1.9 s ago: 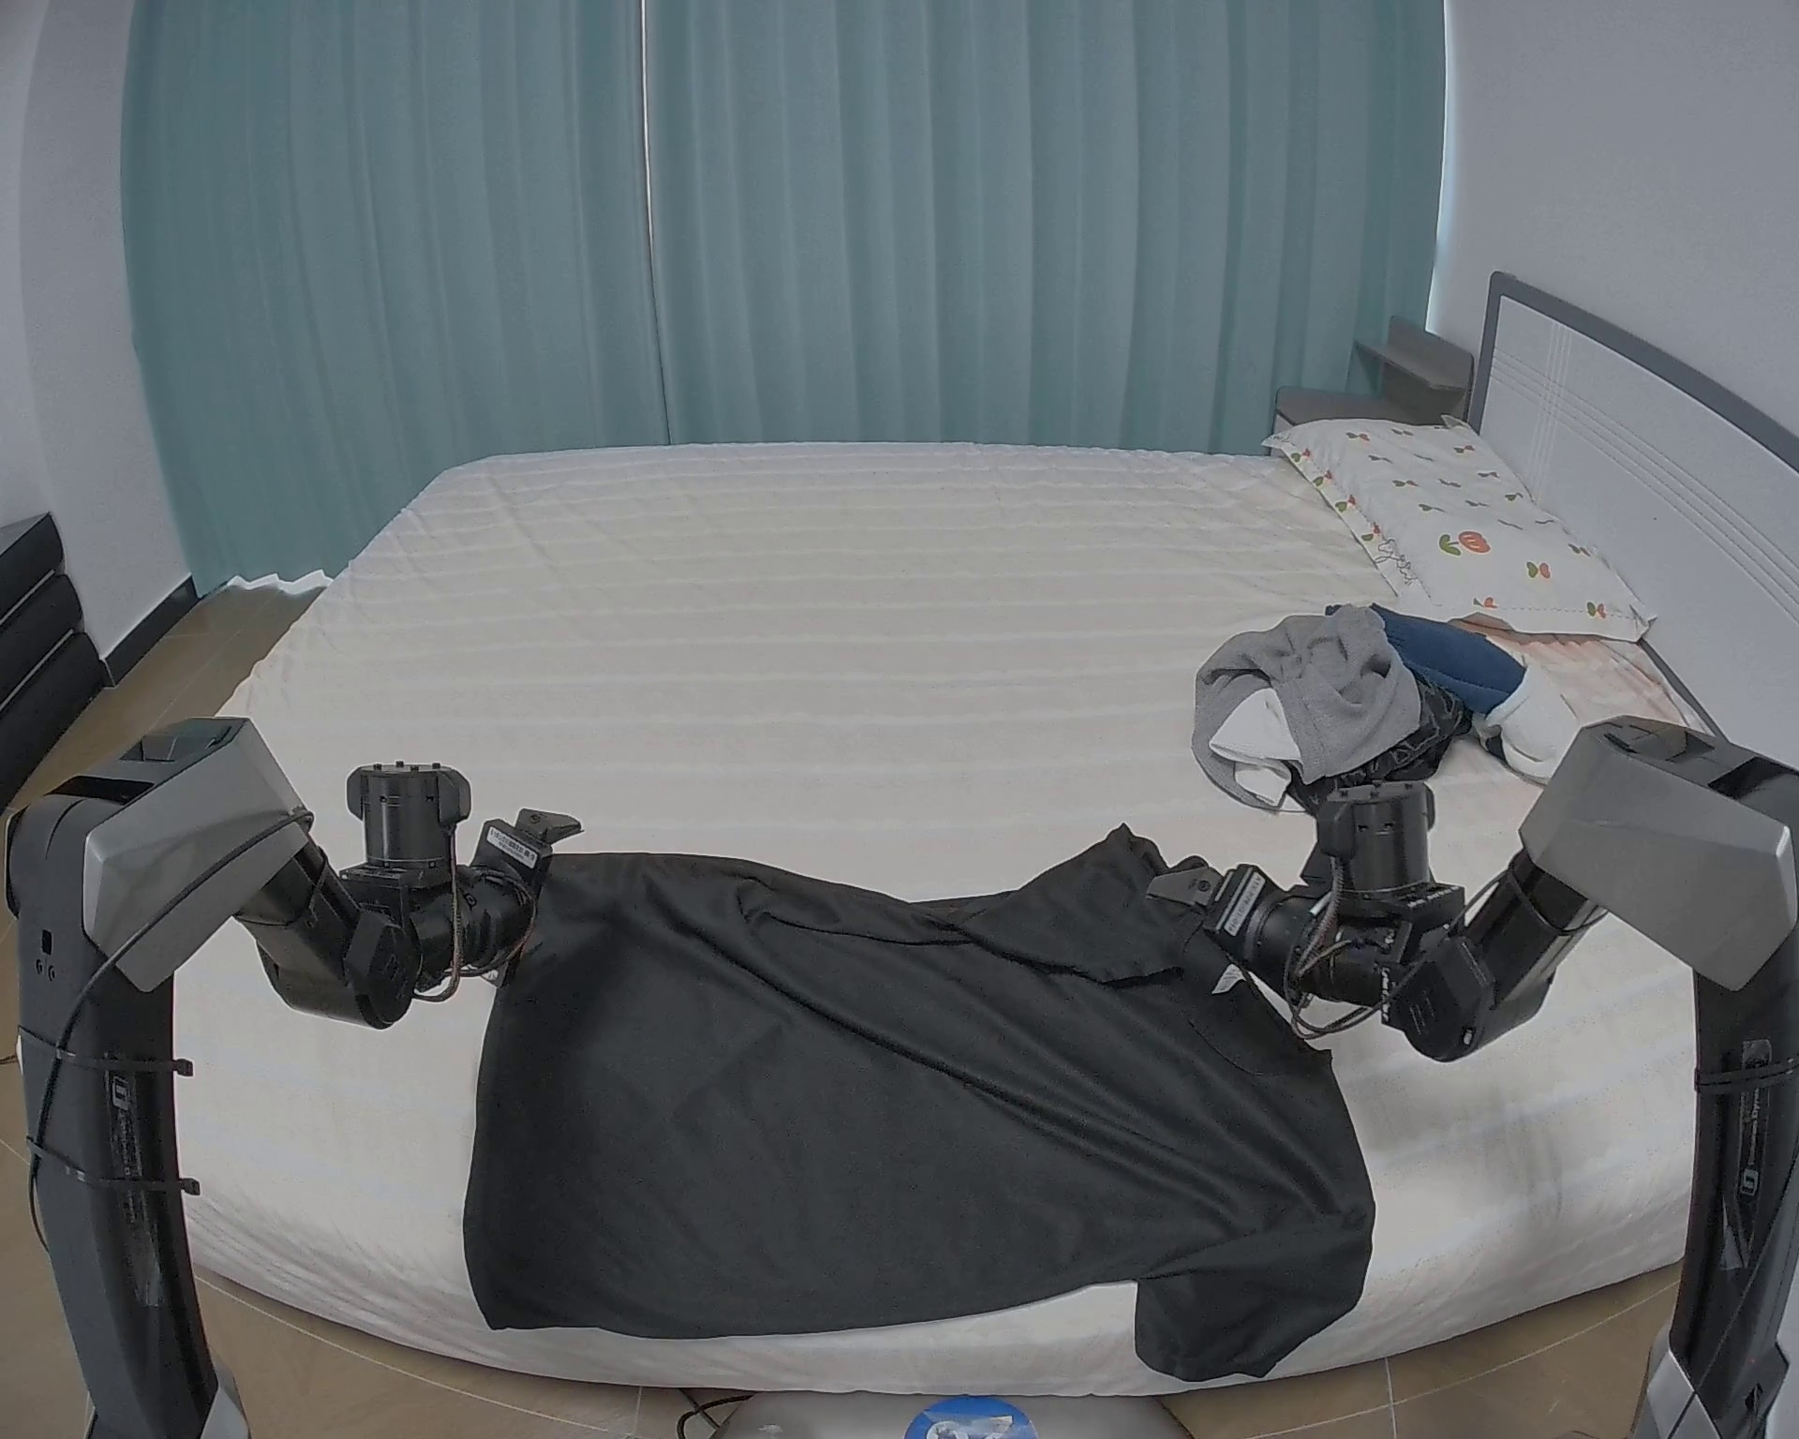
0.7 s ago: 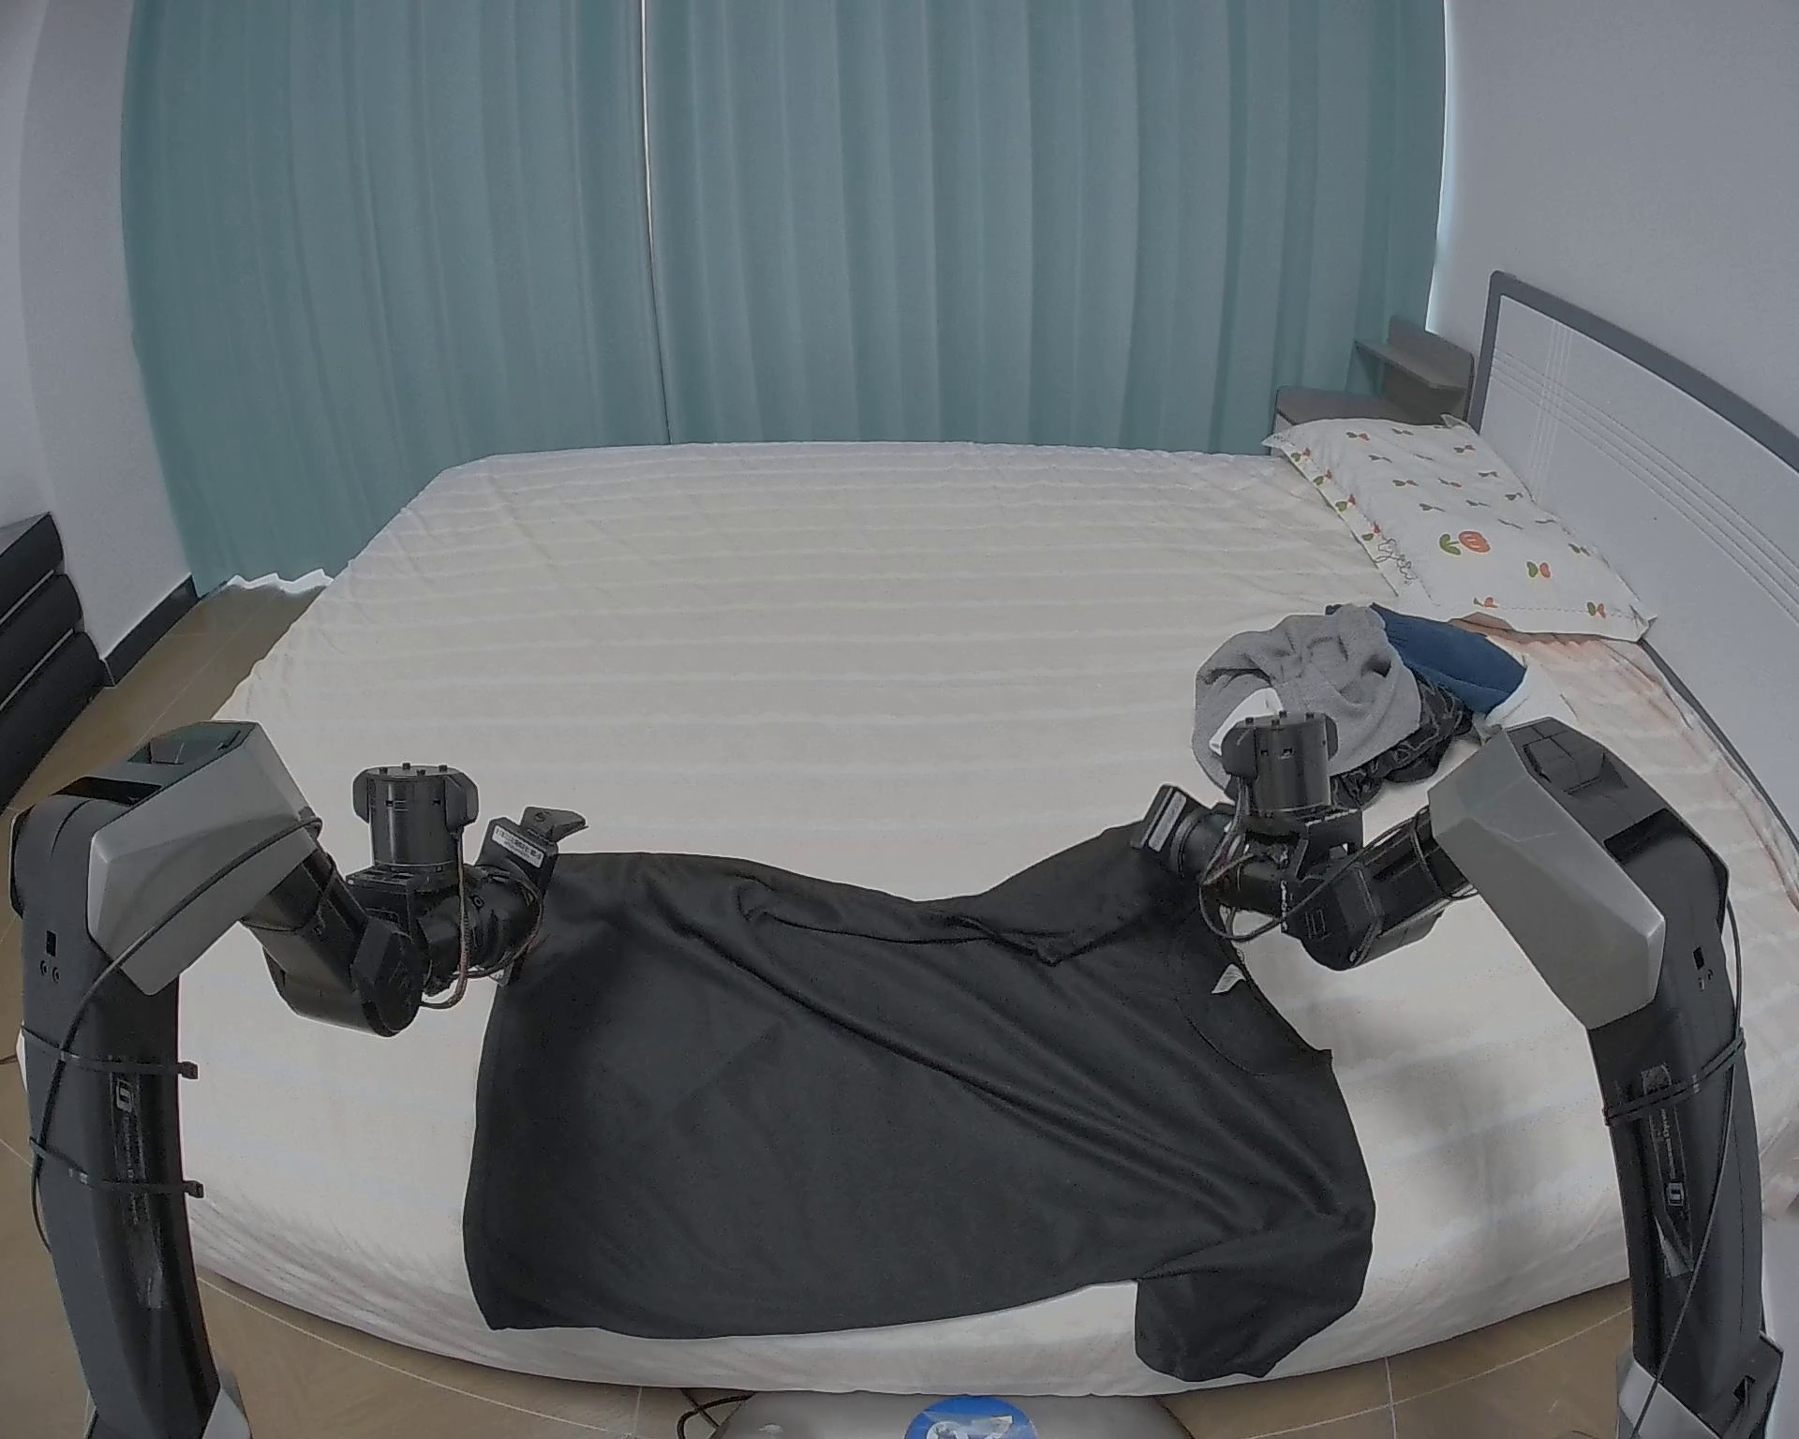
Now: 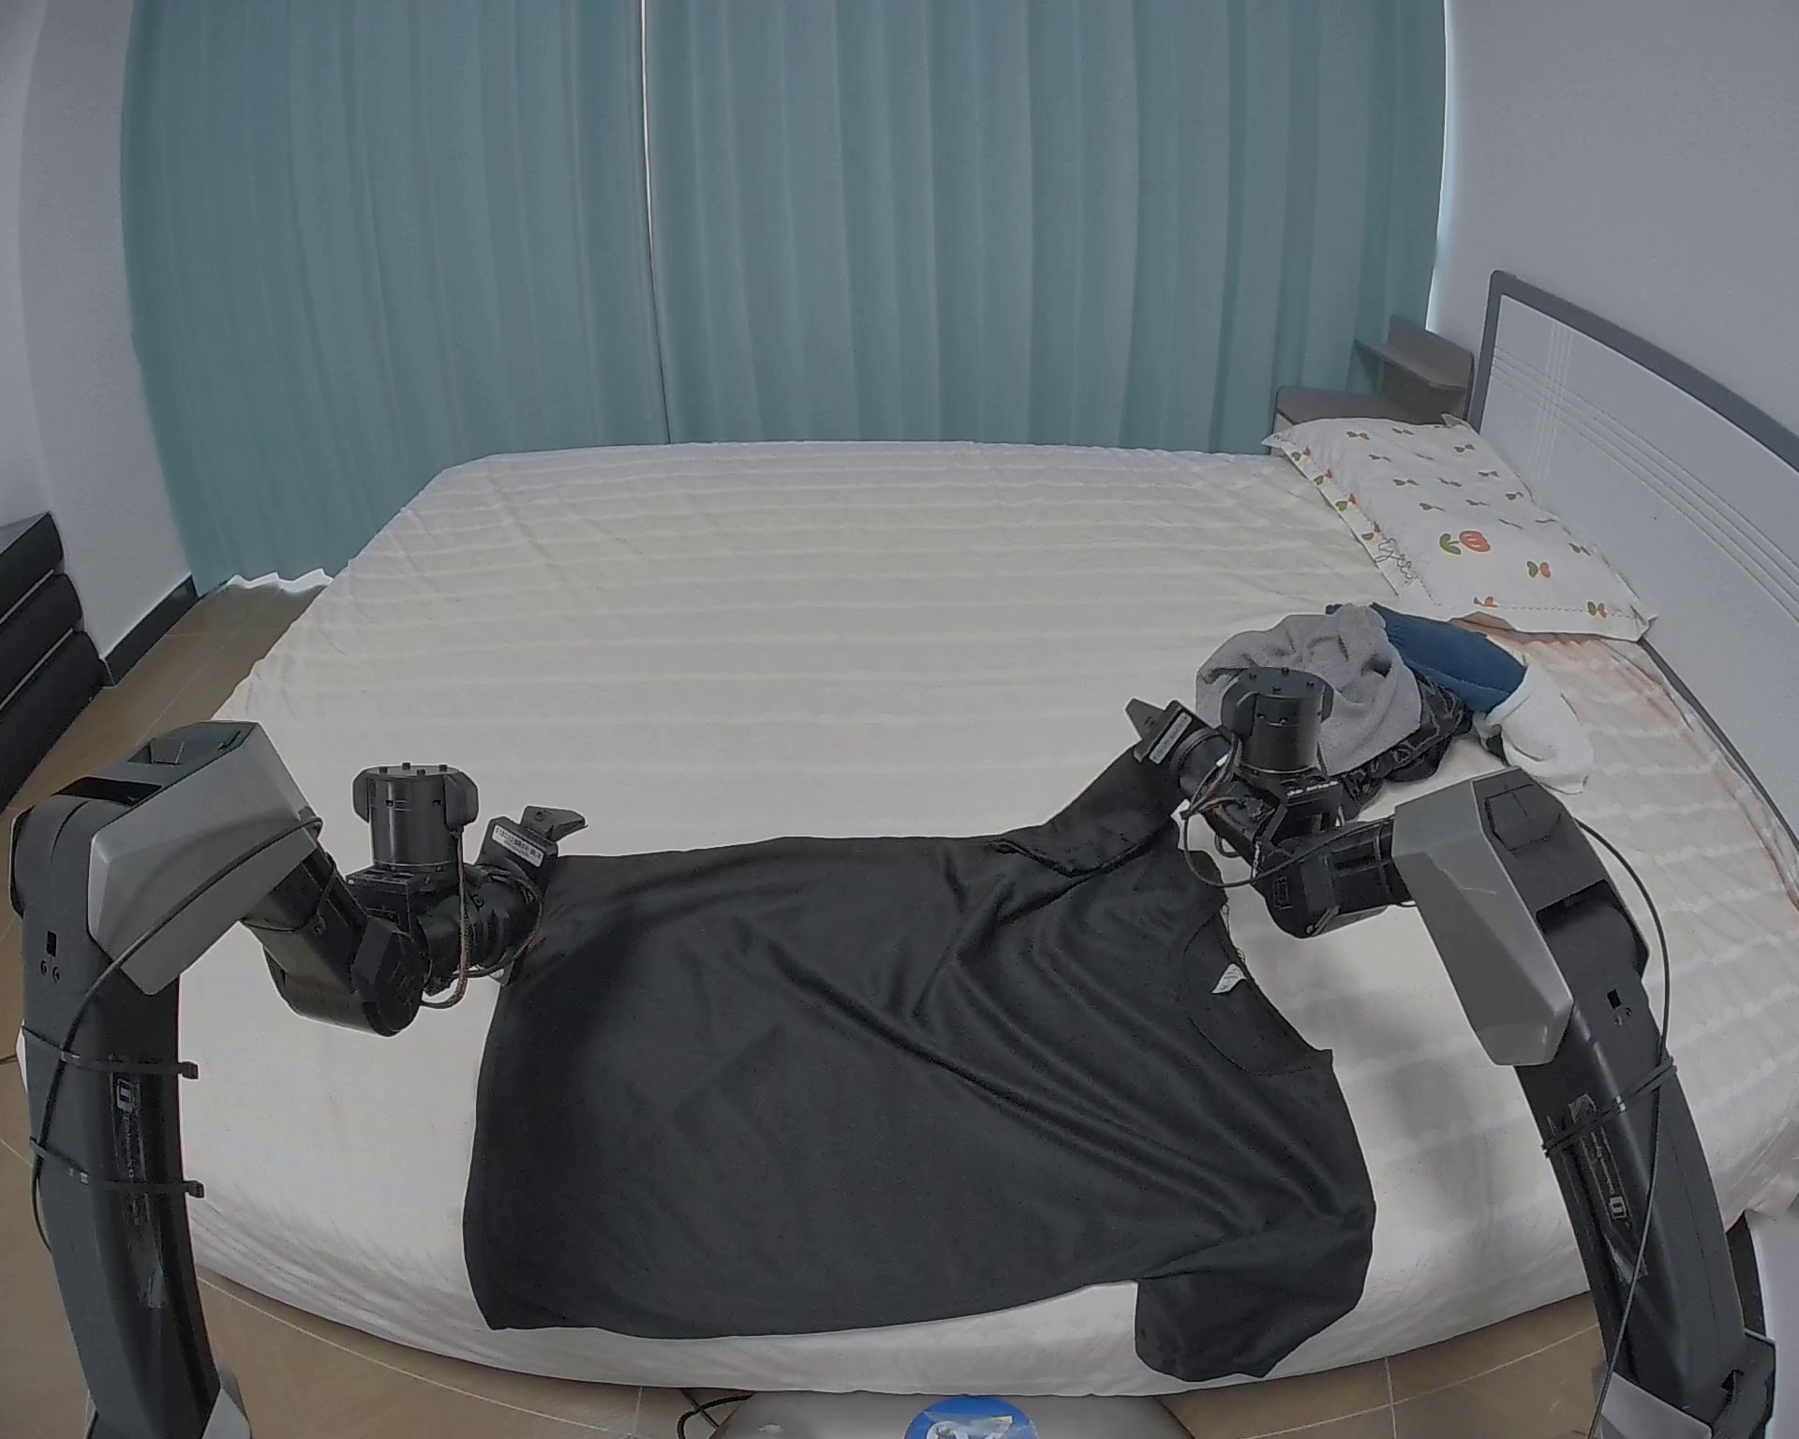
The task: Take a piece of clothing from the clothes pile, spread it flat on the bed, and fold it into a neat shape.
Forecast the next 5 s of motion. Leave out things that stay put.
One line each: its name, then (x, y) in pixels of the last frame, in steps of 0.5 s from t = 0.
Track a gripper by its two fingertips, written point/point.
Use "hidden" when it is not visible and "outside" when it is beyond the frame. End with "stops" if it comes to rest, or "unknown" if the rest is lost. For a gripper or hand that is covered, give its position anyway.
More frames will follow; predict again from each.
robot's left gripper: (544, 927)/(580, 822) (544, 926)/(580, 821) (544, 926)/(581, 821) (544, 924)/(581, 819) (533, 888)/(570, 787) (496, 893)/(552, 804) (520, 883)/(578, 801) (547, 852)/(559, 835) (522, 779)/(524, 774) (532, 792)/(537, 779) (507, 857)/(550, 766)
robot's right gripper: (1142, 696)/(1195, 736) (1175, 747)/(1251, 801) (1167, 801)/(1243, 848) (1217, 811)/(1222, 814) (1267, 788)/(1272, 791) (1265, 812)/(1269, 815) (1260, 819)/(1265, 822) (1262, 810)/(1266, 813) (1280, 755)/(1285, 758) (1268, 770)/(1288, 785) (1252, 789)/(1327, 841)

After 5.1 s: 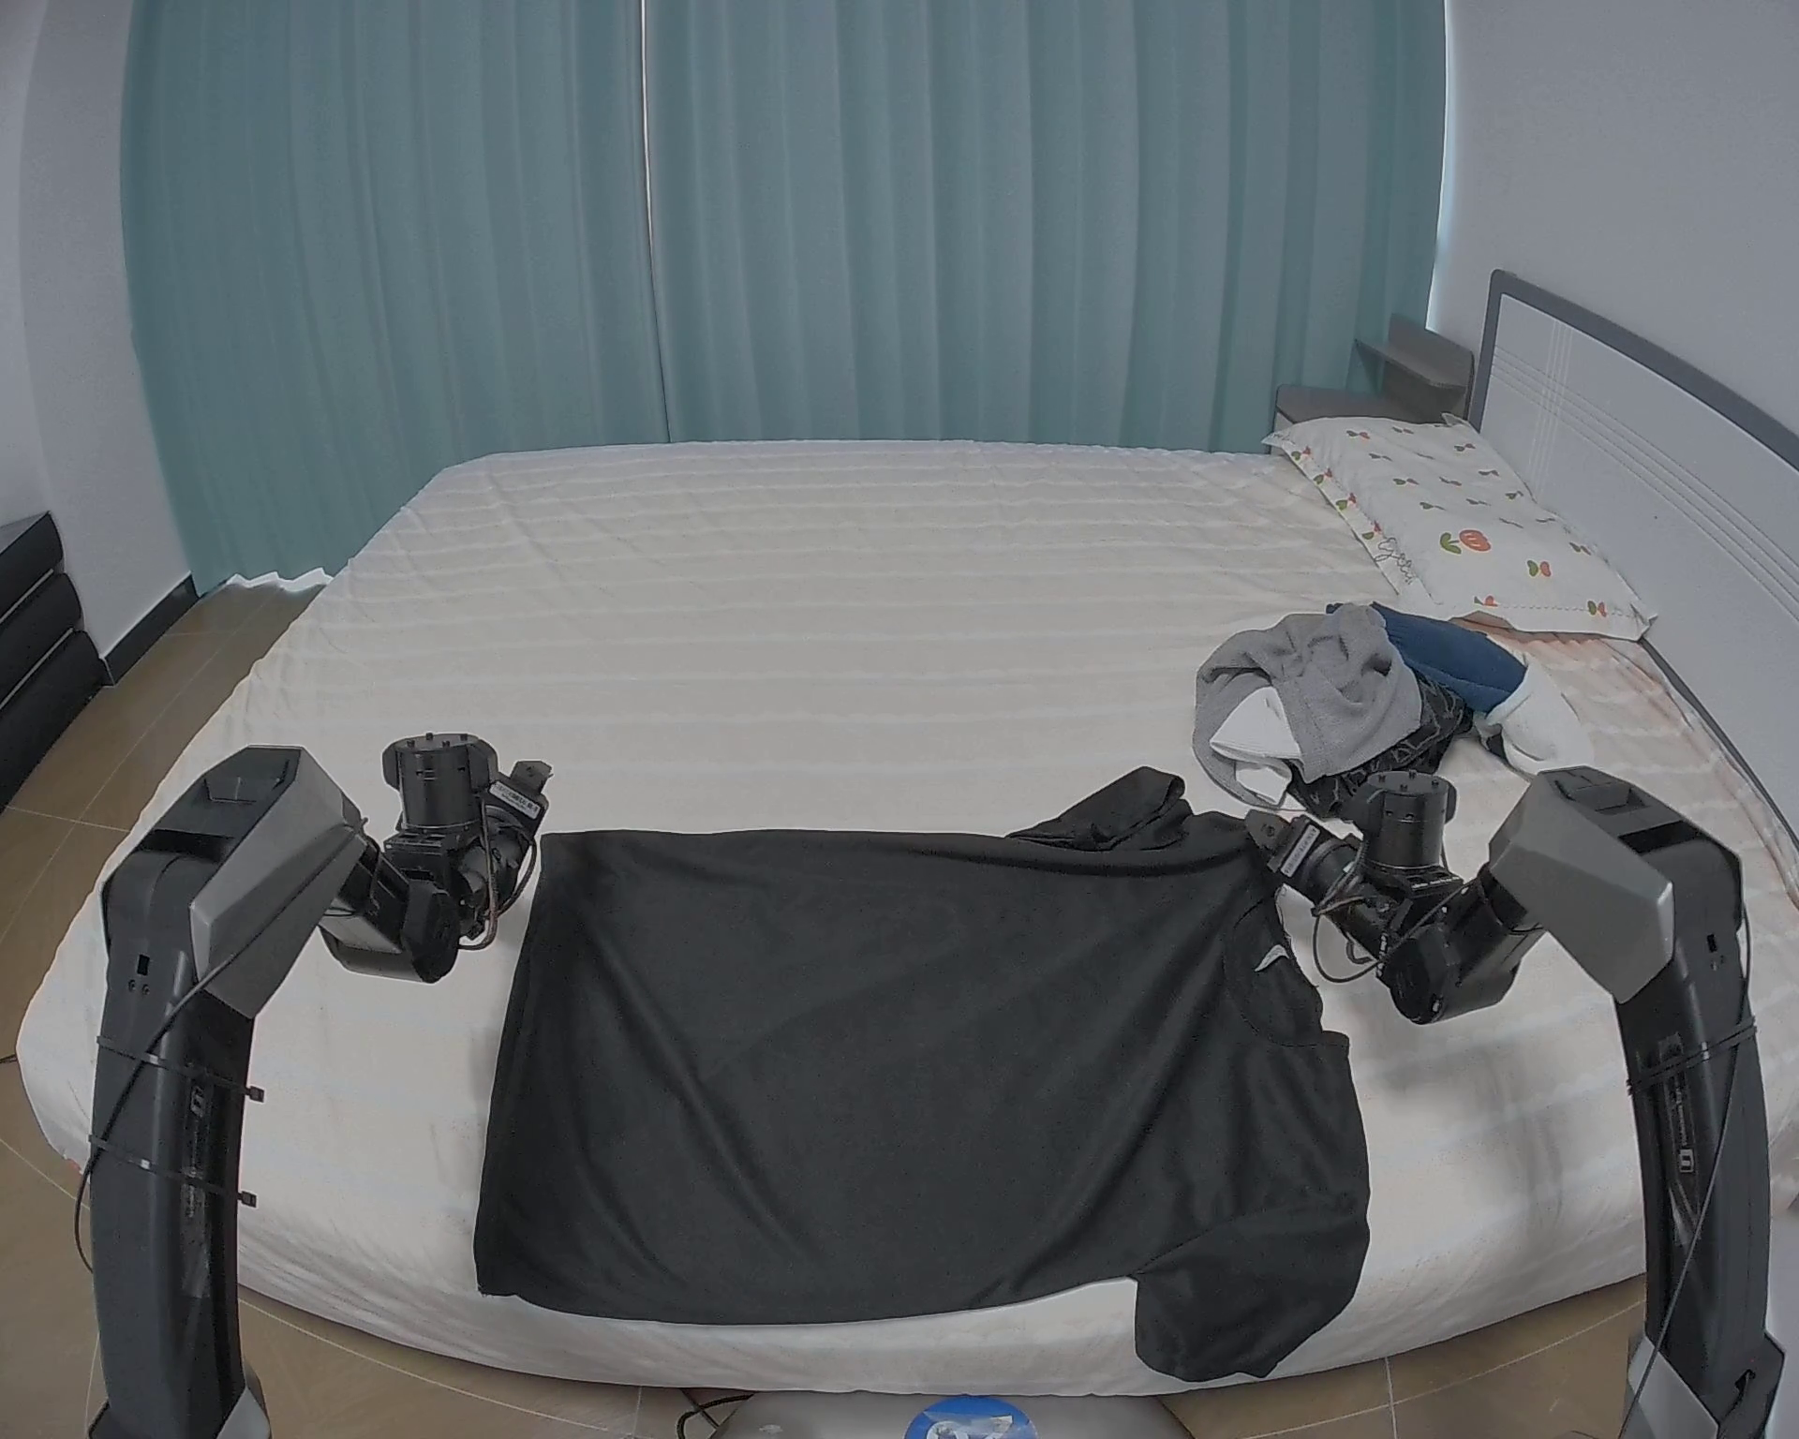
black T-shirt: (922, 1065) (922, 1064) (923, 1045) (925, 989) (925, 972) (925, 970) (925, 968) (925, 966) (926, 968) (929, 977) (928, 983)
robot's left gripper: (502, 863)/(545, 771) (488, 966)/(537, 861) (480, 1126)/(532, 1016) (483, 1167)/(554, 1084) (496, 1173)/(587, 1112) (509, 1167)/(600, 1108) (522, 1133)/(528, 1128) (515, 1126)/(520, 1121) (507, 1123)/(512, 1118) (498, 1146)/(504, 1141) (492, 1168)/(527, 1136)
robot's right gripper: (1261, 806)/(1336, 858) (1317, 927)/(1392, 982) (1344, 1088)/(1406, 1136) (1329, 1144)/(1391, 1194) (1325, 1131)/(1387, 1181) (1324, 1129)/(1386, 1179) (1311, 1121)/(1374, 1169) (1272, 1090)/(1341, 1133) (1321, 1136)/(1325, 1138) (1346, 1191)/(1350, 1193) (1338, 1145)/(1380, 1171)

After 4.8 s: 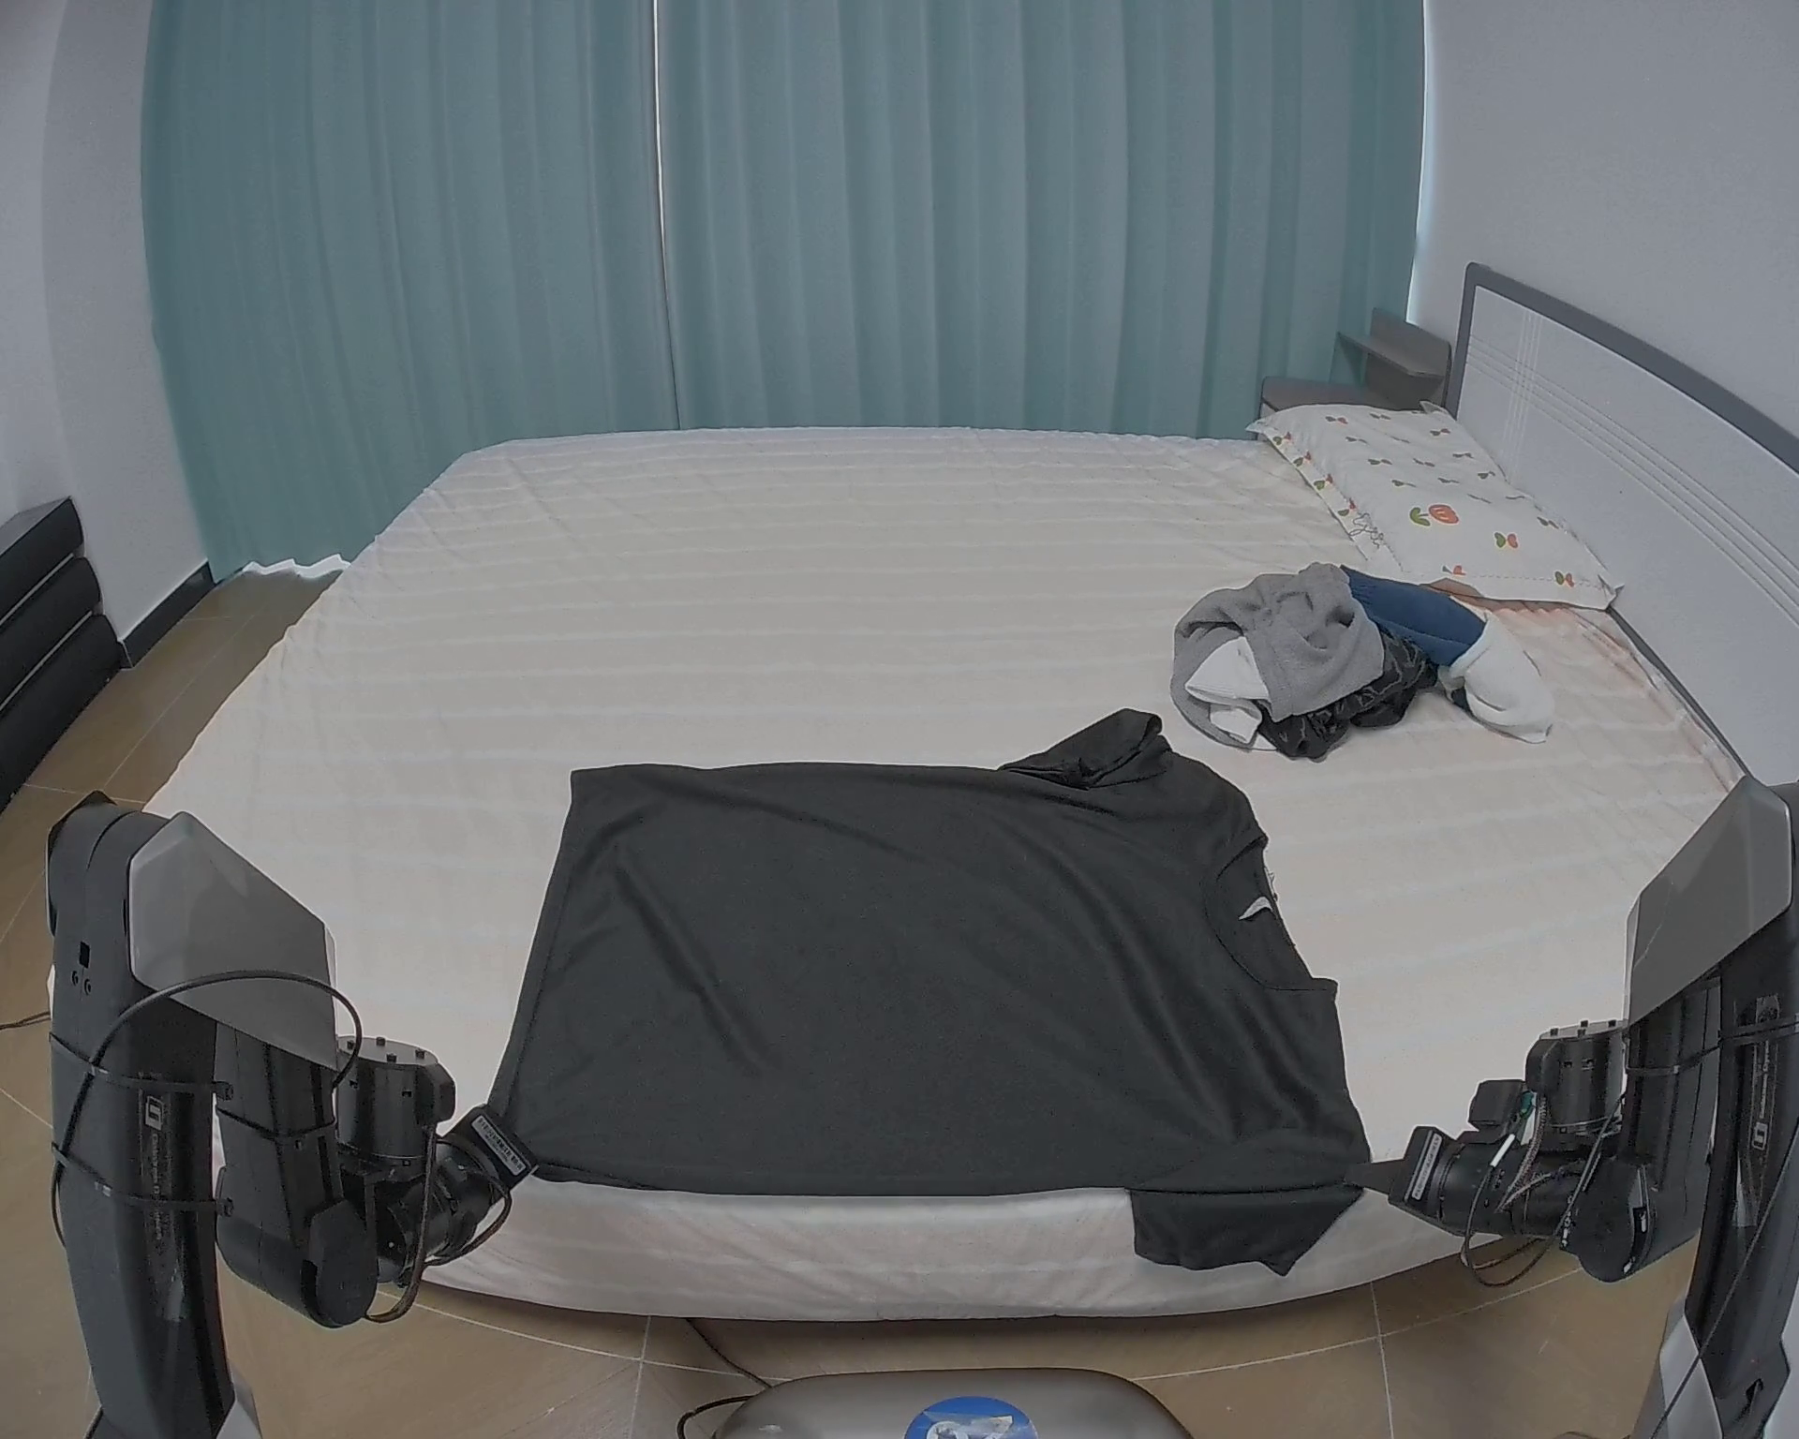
black T-shirt: (930, 981) (925, 986) (925, 986) (970, 986) (963, 993) (956, 1001) (953, 1040) (959, 1105) stops
robot's left gripper: (502, 1151)/(508, 1146) (478, 1176)/(555, 1104) (452, 1146)/(518, 1066) (448, 1141)/(512, 1059) (486, 1151)/(551, 1068) (495, 1150)/(562, 1068) (487, 1135)/(550, 1048) (491, 1132)/(553, 1045) (513, 1127)/(577, 1042) stops
robot's right gripper: (1356, 1165)/(1361, 1167) (1339, 1097)/(1388, 1163) (1351, 1080)/(1395, 1149) (1352, 1076)/(1396, 1145) (1372, 1035)/(1407, 1114) (1368, 1035)/(1405, 1113) (1315, 961)/(1370, 1030) (1207, 818)/(1276, 889) (1122, 758)/(1197, 827) (1087, 797)/(1164, 859) (1084, 807)/(1143, 854)

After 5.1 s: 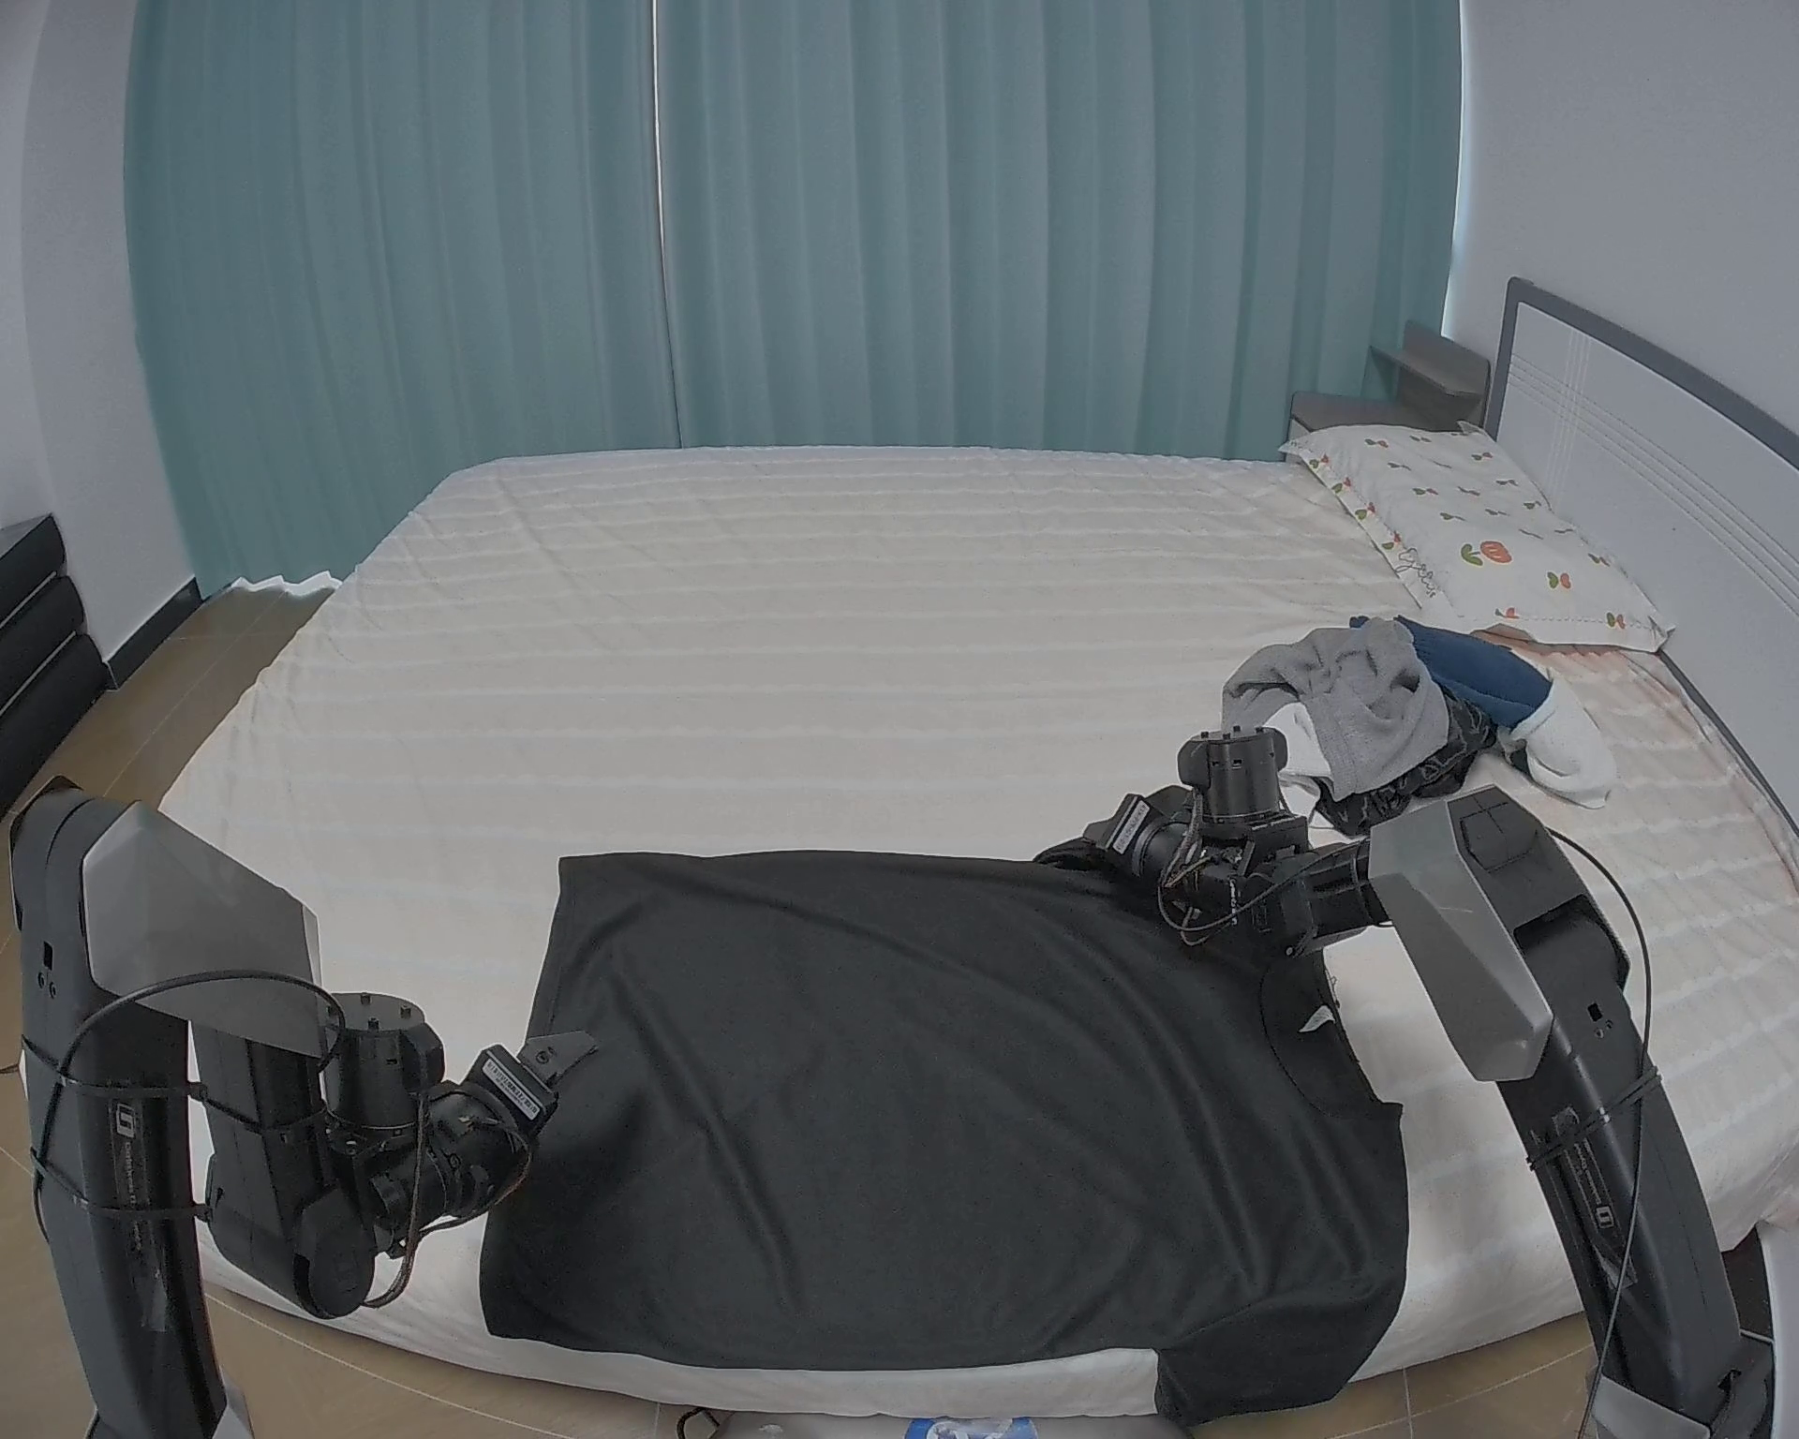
robot's right gripper: (1096, 819)/(1126, 843) (1100, 746)/(1106, 749) (1054, 739)/(1134, 778) (1081, 700)/(1159, 745) (1109, 733)/(1189, 780) (1206, 742)/(1282, 793) (1208, 798)/(1284, 843) (1238, 831)/(1248, 837) (1260, 780)/(1264, 782) (1256, 783)/(1274, 794) (1256, 779)/(1330, 828)

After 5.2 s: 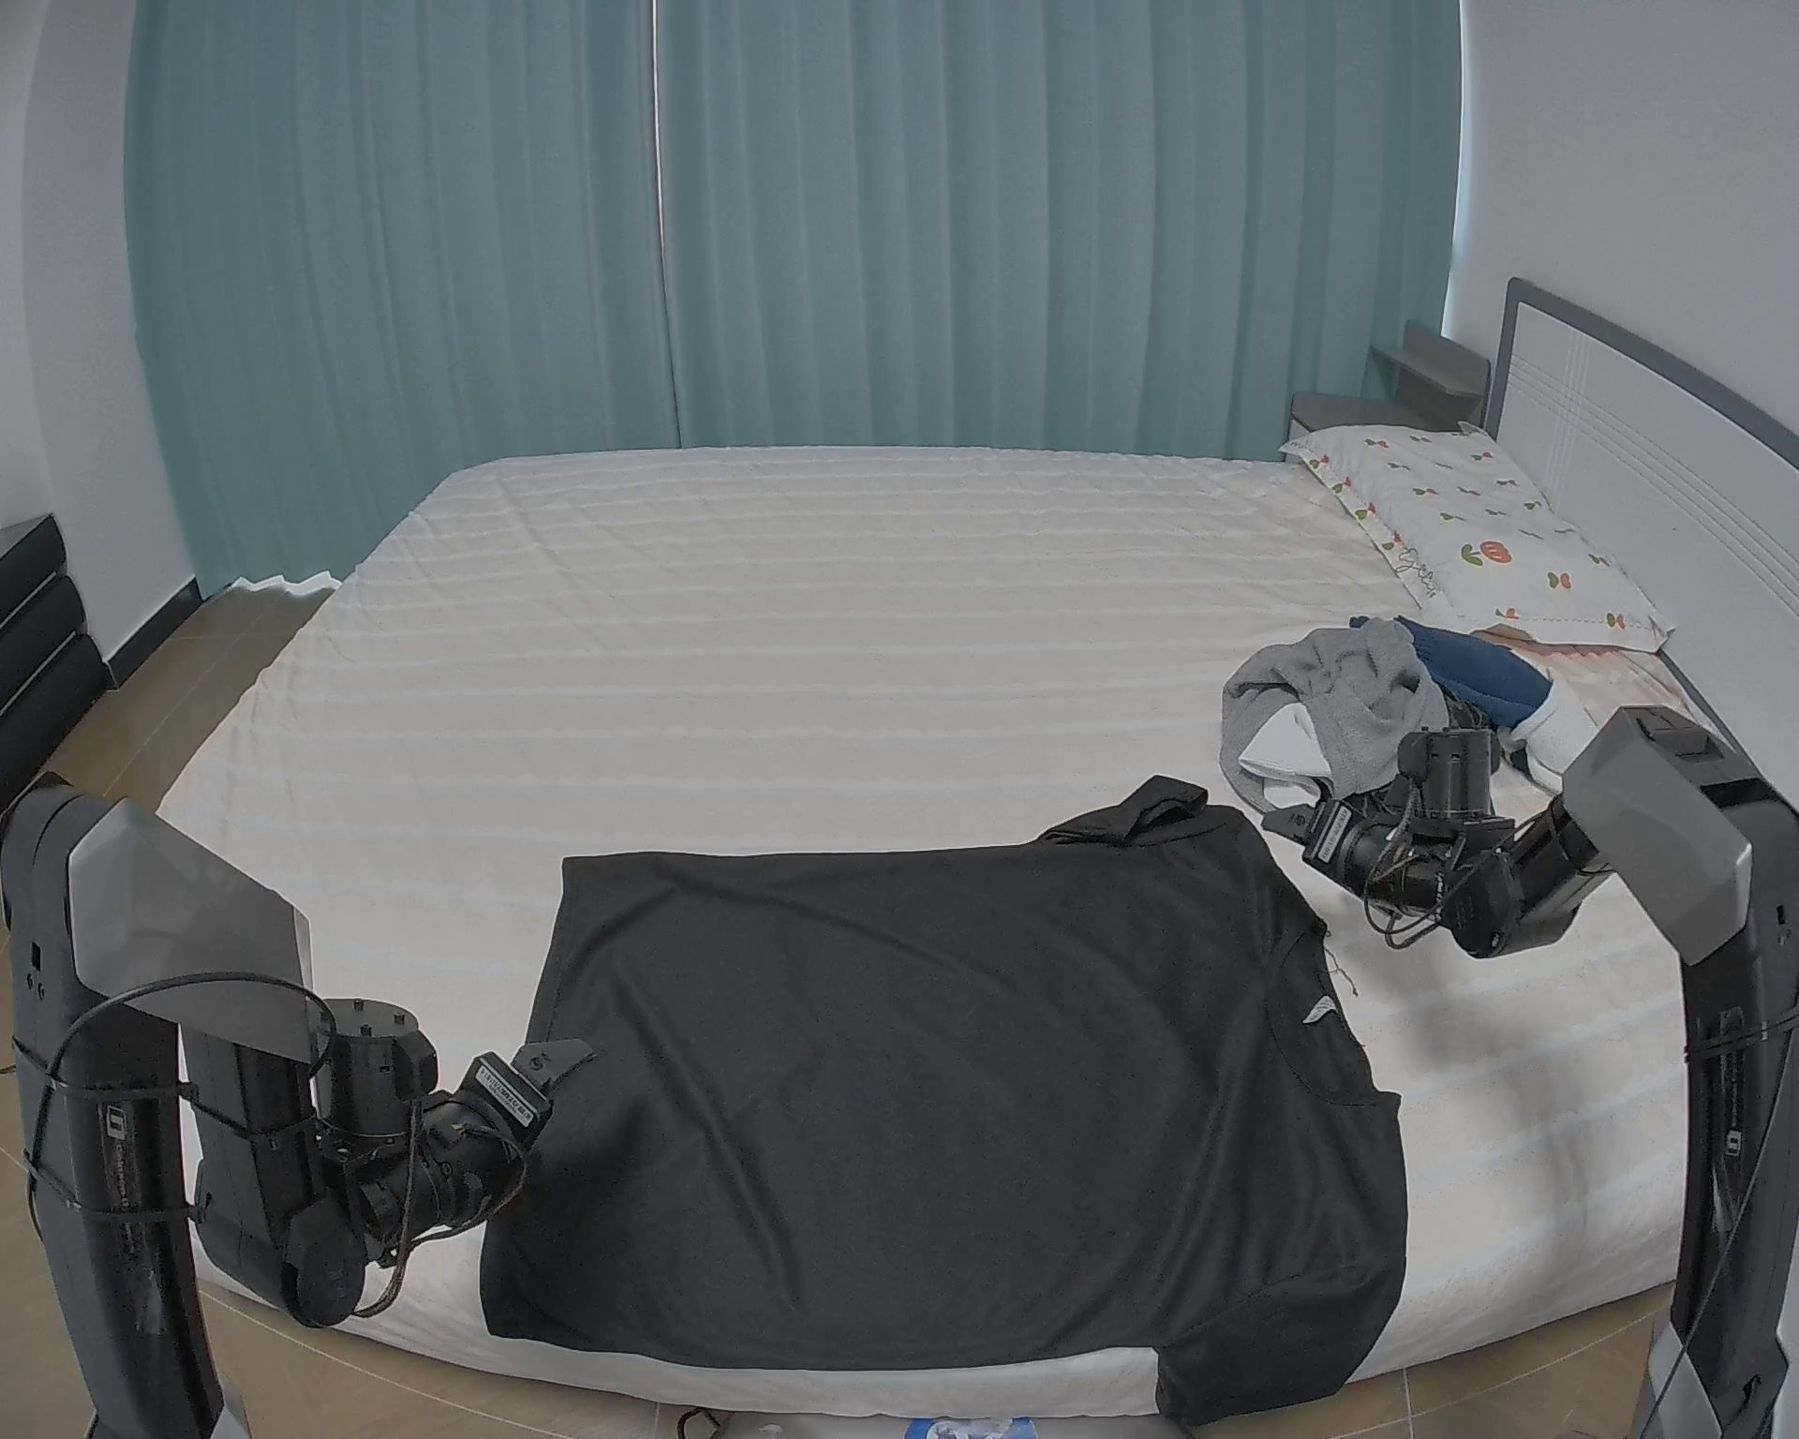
black T-shirt: (961, 1102) (959, 1090) (957, 1043) (956, 1011) stops
robot's left gripper: (527, 1141)/(585, 1049) (524, 1161)/(581, 1068) (522, 1194)/(588, 1111) (492, 1209)/(578, 1153) (509, 1202)/(607, 1165) (517, 1190)/(616, 1154) (539, 1177)/(545, 1174) (558, 1164)/(564, 1161) stops
robot's right gripper: (1272, 811)/(1348, 863) (1314, 929)/(1385, 984) (1336, 1085)/(1379, 1154) (1324, 1123)/(1370, 1191) (1318, 1134)/(1366, 1198) (1317, 1135)/(1365, 1200) (1317, 1135)/(1365, 1200) (1322, 1134)/(1379, 1187) (1328, 1092)/(1390, 1146) (1320, 1078)/(1390, 1122) (1337, 1078)/(1369, 1097)

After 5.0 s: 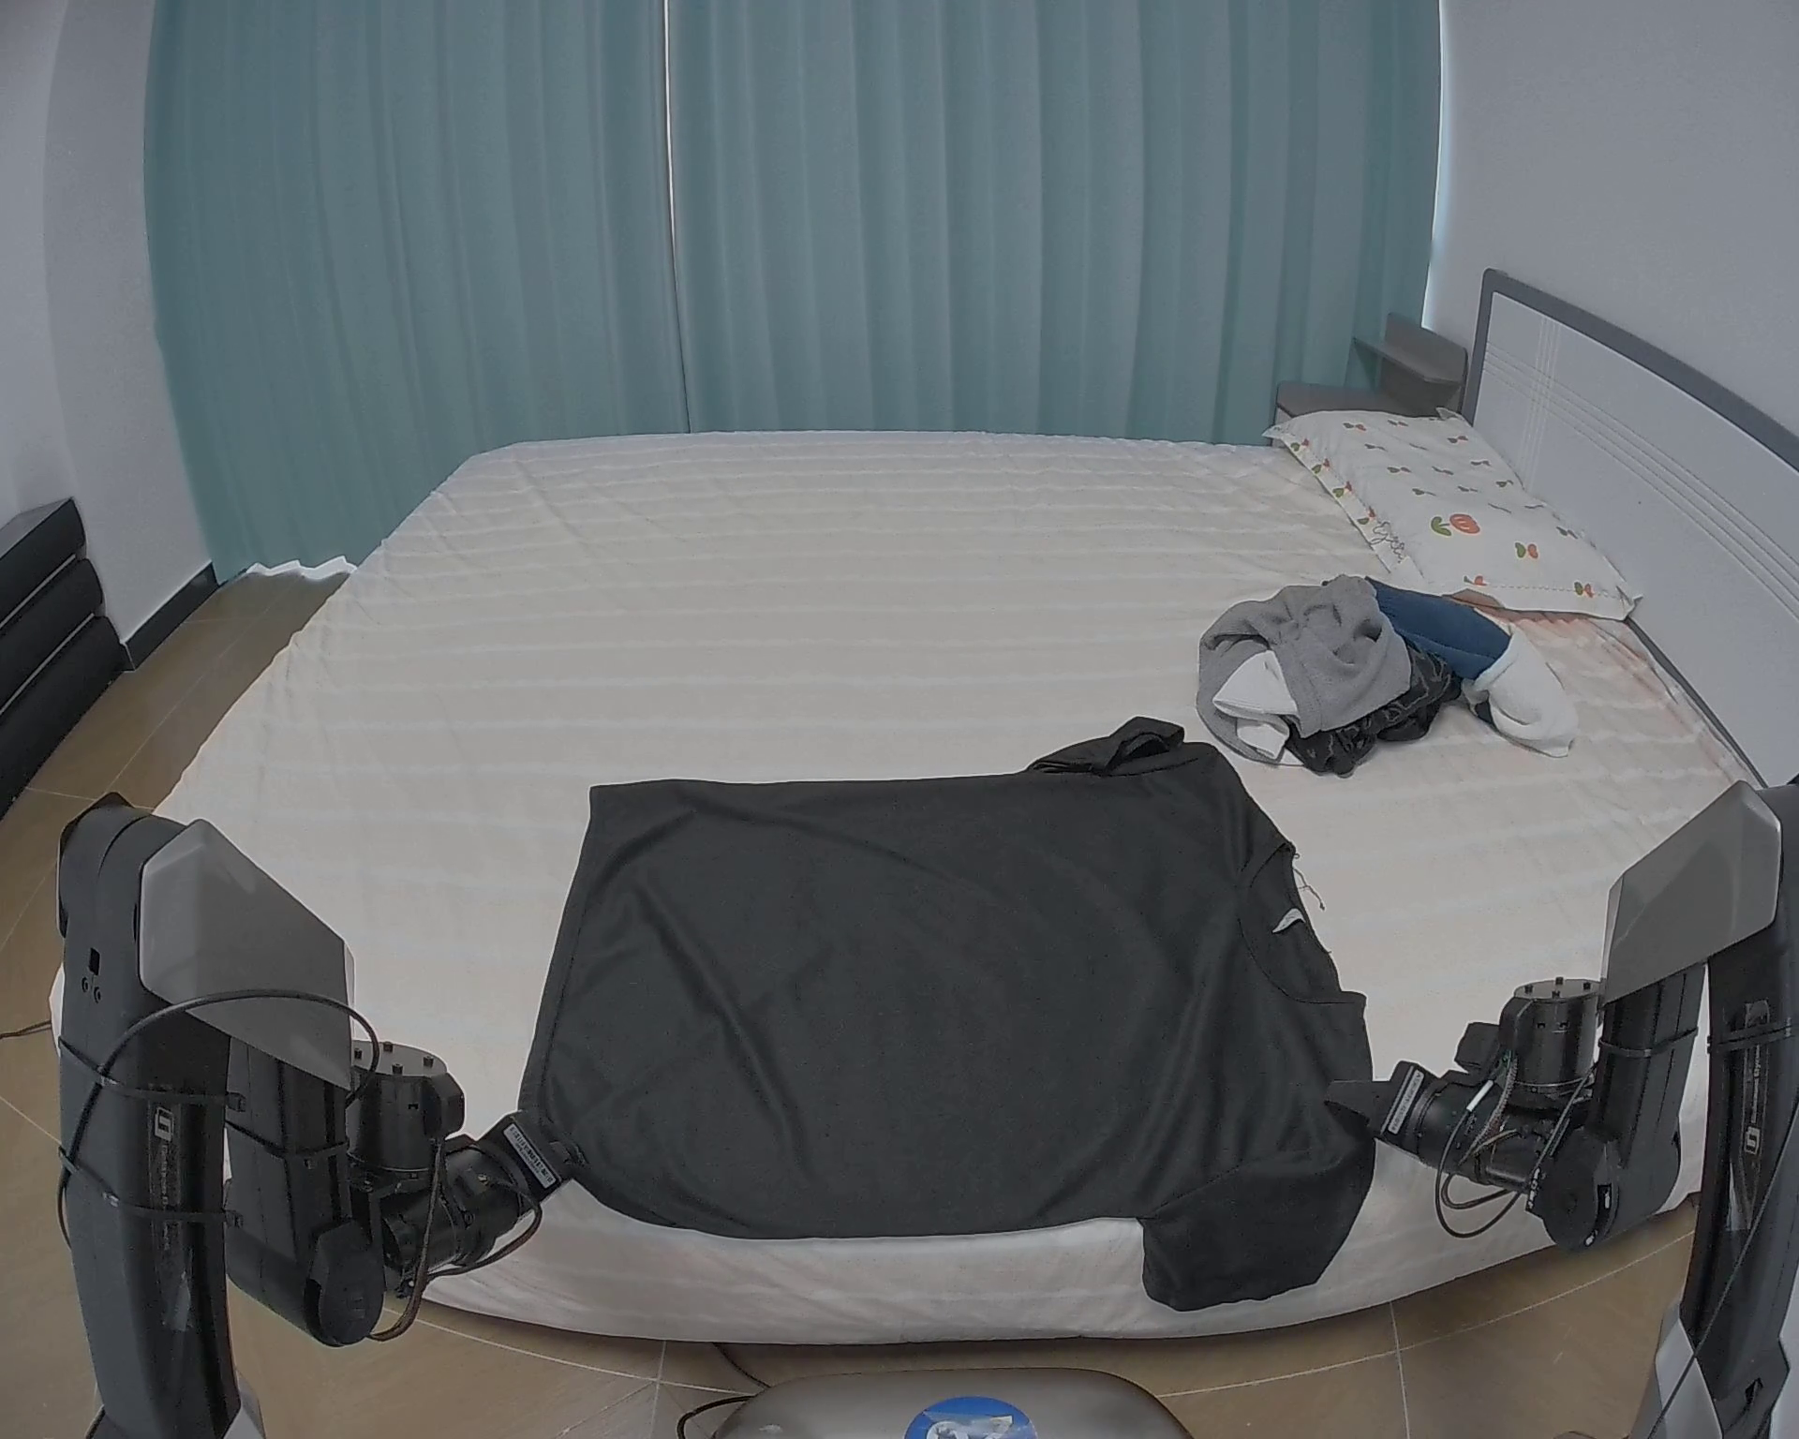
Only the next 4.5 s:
black T-shirt: (959, 1003) (951, 985) (950, 981) (950, 981) (950, 981) (952, 983) (955, 988) (956, 1000) (956, 1017) (958, 1041)
robot's left gripper: (558, 1153)/(563, 1150) (545, 1152)/(550, 1148) (545, 1153)/(550, 1149) (546, 1153)/(550, 1149) (545, 1153)/(550, 1149) (545, 1153)/(549, 1149) (536, 1154)/(541, 1150) (524, 1166)/(529, 1163) (493, 1194)/(500, 1192) (491, 1219)/(497, 1217)
robot's right gripper: (1337, 1078)/(1369, 1097) (1353, 994)/(1357, 996) (1325, 966)/(1383, 1009) (1338, 1027)/(1397, 1072) (1289, 1079)/(1353, 1117) (1326, 1098)/(1334, 1104) (1362, 1135)/(1366, 1137) (1375, 1166)/(1379, 1168) (1389, 1222)/(1393, 1223) (1410, 1264)/(1414, 1264)

